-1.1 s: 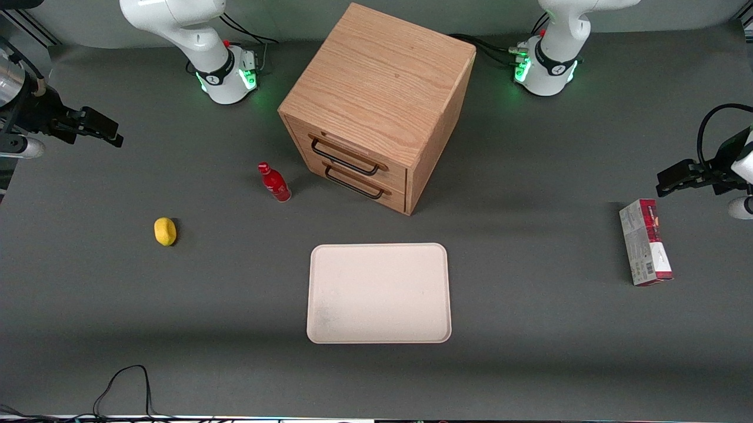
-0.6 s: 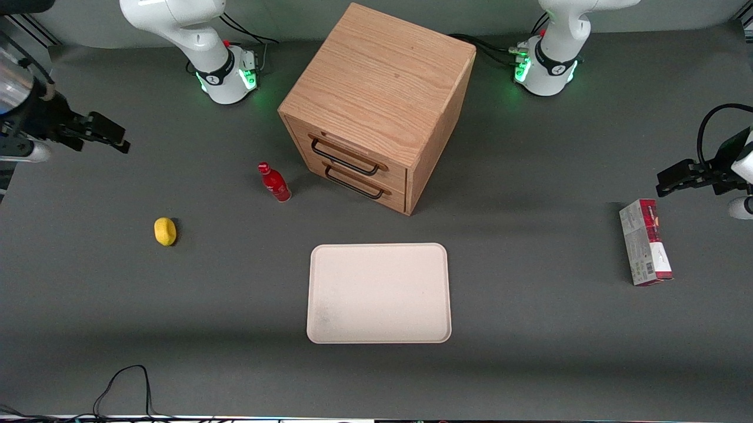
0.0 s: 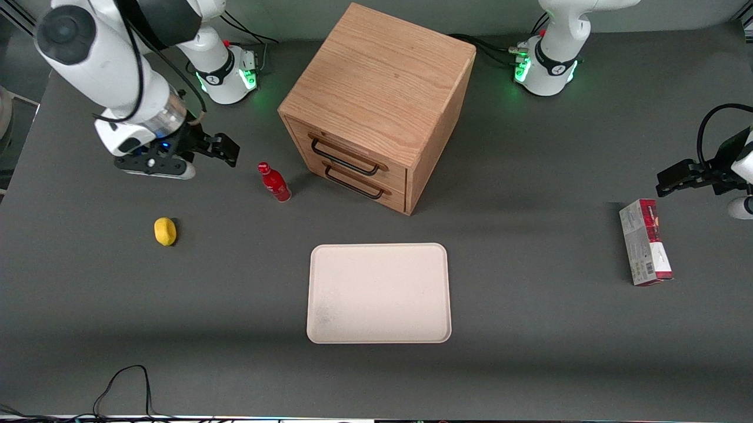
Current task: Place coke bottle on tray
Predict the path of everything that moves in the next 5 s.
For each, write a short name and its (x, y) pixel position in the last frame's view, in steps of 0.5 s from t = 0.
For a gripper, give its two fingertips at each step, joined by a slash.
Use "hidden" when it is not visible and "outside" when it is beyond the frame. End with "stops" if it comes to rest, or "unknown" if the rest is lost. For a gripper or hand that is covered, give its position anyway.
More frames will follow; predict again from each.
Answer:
red coke bottle: (274, 182) (274, 182) (274, 182) (274, 182) (274, 182) (275, 183) (251, 184) (226, 198) (243, 236) (282, 279) (298, 296)
gripper: (194, 160)/(233, 163) (234, 167)/(268, 170) (242, 172)/(274, 174) (248, 170)/(279, 172) (259, 172)/(276, 173) (262, 173)/(272, 174) (234, 173)/(246, 174) (197, 181)/(212, 182) (217, 231)/(232, 231) (263, 273)/(277, 273) (295, 293)/(309, 293)

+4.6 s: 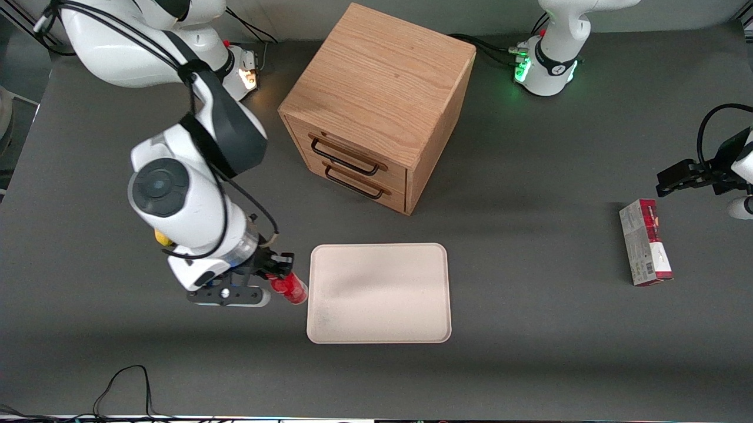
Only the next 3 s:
red coke bottle: (287, 286) (300, 298) (313, 310) (319, 315) stops
gripper: (269, 275)/(283, 275) (298, 297)/(311, 297) (305, 304)/(317, 304) (303, 308)/(317, 308) (281, 315)/(318, 316) (218, 275)/(259, 280) (120, 200)/(163, 205)

